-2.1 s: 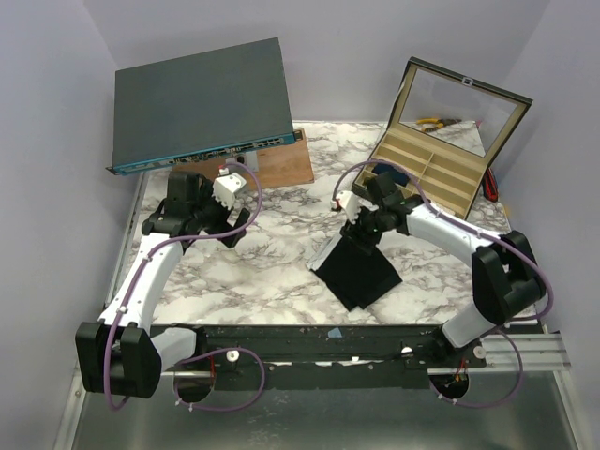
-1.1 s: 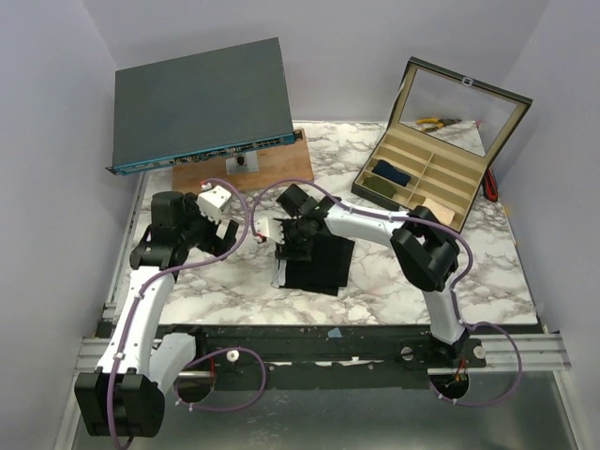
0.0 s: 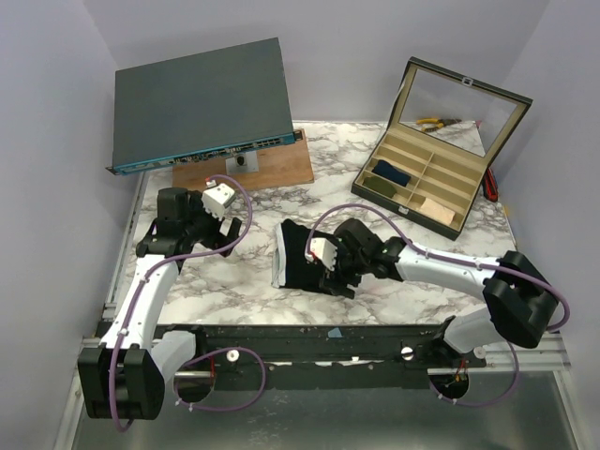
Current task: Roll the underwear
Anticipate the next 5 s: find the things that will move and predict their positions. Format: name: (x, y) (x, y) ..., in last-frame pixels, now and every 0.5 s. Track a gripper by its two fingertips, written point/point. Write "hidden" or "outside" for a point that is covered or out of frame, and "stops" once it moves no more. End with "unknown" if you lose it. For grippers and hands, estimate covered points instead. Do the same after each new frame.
black underwear with pale waistband: (310, 260) (310, 259) (309, 258) (312, 257) (318, 256) (320, 255) (321, 254) (323, 262) (327, 272) (326, 262) (324, 253)
robot's left gripper: (213, 219)/(239, 237) (212, 216)/(239, 235) (212, 216)/(239, 235) (230, 224)/(250, 251) (282, 255)/(285, 289) (301, 268)/(300, 298) (299, 274)/(298, 289) (298, 286)/(298, 287) (309, 289)/(309, 290) (307, 269)/(307, 269) (306, 253)/(306, 253)
robot's right gripper: (333, 292)/(337, 267) (330, 299)/(334, 276) (330, 287)/(333, 275) (337, 284)/(338, 281) (345, 273)/(345, 272) (345, 278)/(345, 277) (345, 278)/(345, 278) (347, 280)/(347, 279) (354, 292)/(355, 291) (353, 263)/(354, 261) (348, 247)/(351, 242)

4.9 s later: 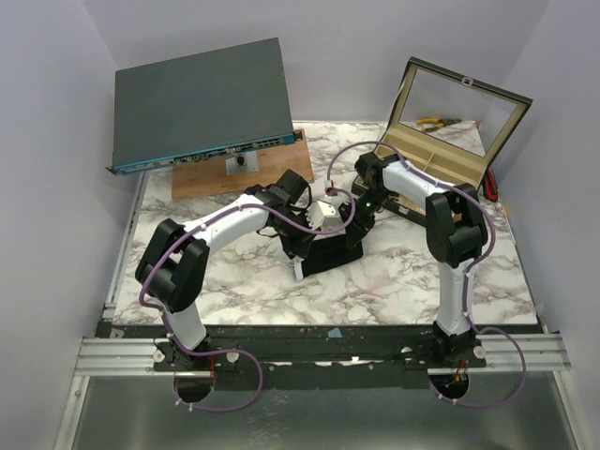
black underwear with pale waistband: (324, 253) (322, 250) (319, 248) (319, 246) stops
robot's left gripper: (306, 255)/(306, 256) (300, 244)/(300, 245) (294, 244)/(294, 244) (294, 241)/(294, 241) (290, 234)/(293, 238) (281, 217)/(292, 230) (275, 213)/(288, 227) (288, 229)/(298, 244) (283, 225)/(294, 245) (283, 210)/(299, 239) (260, 214)/(279, 244)
robot's right gripper: (348, 247)/(350, 243) (346, 243)/(353, 232) (342, 233)/(352, 221) (339, 231)/(352, 220) (342, 231)/(355, 220) (342, 231)/(356, 219) (343, 231)/(357, 219) (344, 232)/(358, 219) (345, 233)/(359, 220) (348, 232)/(361, 215) (337, 234)/(347, 216)

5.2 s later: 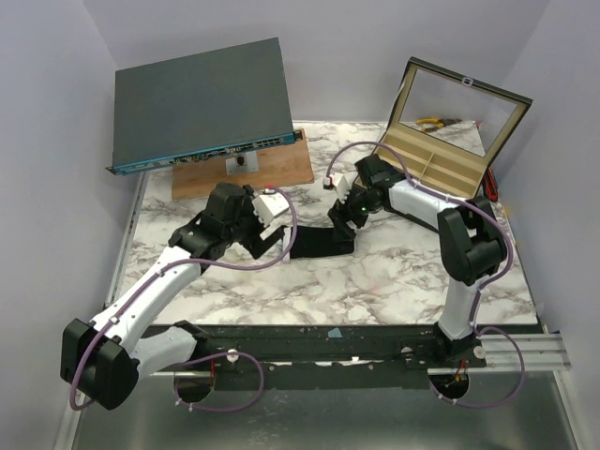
black underwear with pale waistband: (319, 242) (313, 252) (304, 263) (298, 271) (301, 267) (324, 256) (324, 255) stops
robot's left gripper: (252, 212)/(272, 240) (243, 213)/(265, 240) (227, 211)/(252, 237) (201, 208)/(231, 229) (208, 207)/(236, 229) (226, 207)/(250, 232) (222, 194)/(250, 216) (226, 200)/(252, 221) stops
robot's right gripper: (334, 240)/(343, 222) (332, 275)/(337, 255) (311, 280)/(312, 255) (283, 250)/(290, 226) (292, 243)/(303, 221) (319, 229)/(336, 206) (320, 220)/(340, 195) (322, 282)/(326, 251) (322, 294)/(323, 265) (322, 288)/(324, 265) (321, 281)/(322, 271)

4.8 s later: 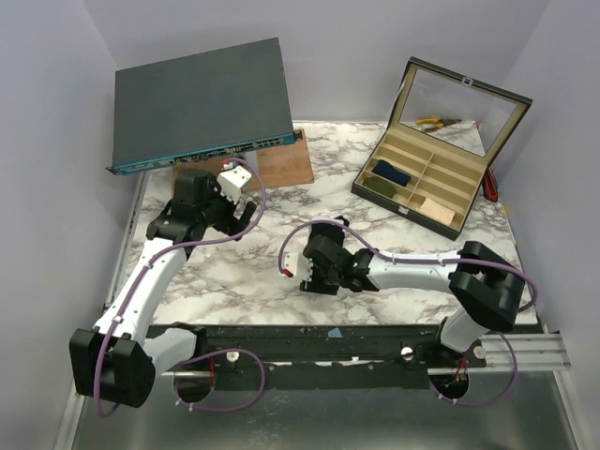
black underwear with pale waistband: (324, 253) (327, 249) (330, 253) (331, 255) (331, 256) (332, 257) stops
robot's left gripper: (222, 202)/(249, 222) (221, 204)/(248, 226) (244, 222)/(263, 251) (296, 251)/(300, 285) (325, 259)/(325, 293) (326, 254)/(331, 287) (330, 266)/(332, 291) (332, 282)/(332, 283) (332, 284)/(333, 285) (330, 279)/(330, 280) (332, 273)/(332, 274)
robot's right gripper: (320, 284)/(322, 267) (324, 279)/(324, 275) (327, 269)/(327, 268) (331, 271)/(331, 271) (333, 274)/(333, 274) (336, 279)/(336, 279) (337, 279)/(337, 279) (338, 282)/(339, 281) (342, 265)/(345, 260) (359, 259)/(362, 253) (364, 254)/(370, 243)

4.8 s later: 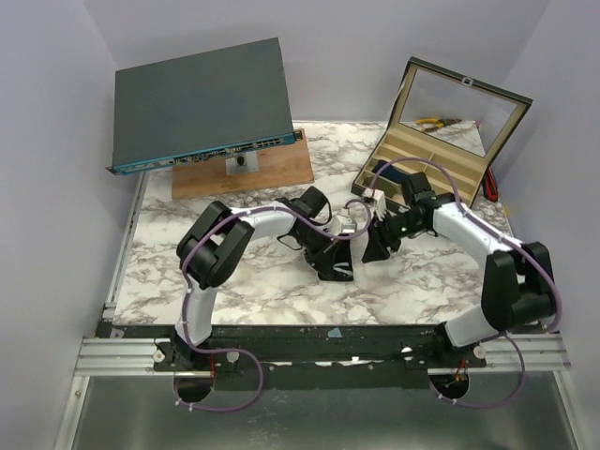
black underwear with pale waistband: (335, 260) (334, 259) (334, 259) (334, 259) (331, 257) (330, 258) (327, 264) stops
robot's left gripper: (332, 276)/(332, 277) (332, 271)/(332, 271) (329, 271)/(329, 271) (328, 272)/(329, 272) (328, 272)/(328, 272) (324, 271)/(329, 269) (309, 258)/(318, 259) (285, 251)/(295, 260) (302, 256)/(307, 287) (320, 256)/(319, 289) (322, 272)/(322, 279)
robot's right gripper: (363, 259)/(367, 251) (354, 264)/(361, 247) (341, 277)/(345, 254) (342, 277)/(343, 257) (337, 271)/(338, 259) (334, 267)/(334, 266) (333, 280)/(333, 280) (330, 274)/(330, 274) (327, 273)/(327, 273) (330, 279)/(330, 279) (331, 281)/(331, 281)

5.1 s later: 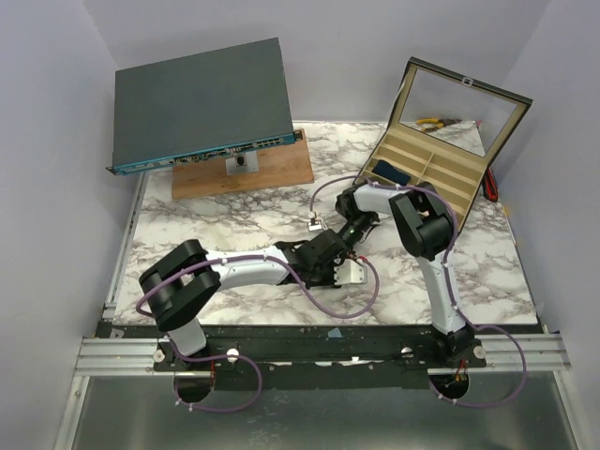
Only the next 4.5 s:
robot's left gripper: (323, 277)/(323, 278) (329, 277)/(329, 280) (325, 270)/(326, 272) (323, 266)/(324, 267) (325, 265)/(326, 265) (324, 266)/(325, 266) (323, 266)/(325, 266) (318, 264)/(324, 262) (298, 249)/(307, 248) (279, 247)/(289, 255)
robot's right gripper: (332, 281)/(332, 281) (337, 280)/(340, 278) (347, 256)/(351, 251) (351, 258)/(356, 247) (335, 266)/(340, 246) (333, 272)/(333, 249) (330, 269)/(331, 257) (328, 265)/(328, 262) stops

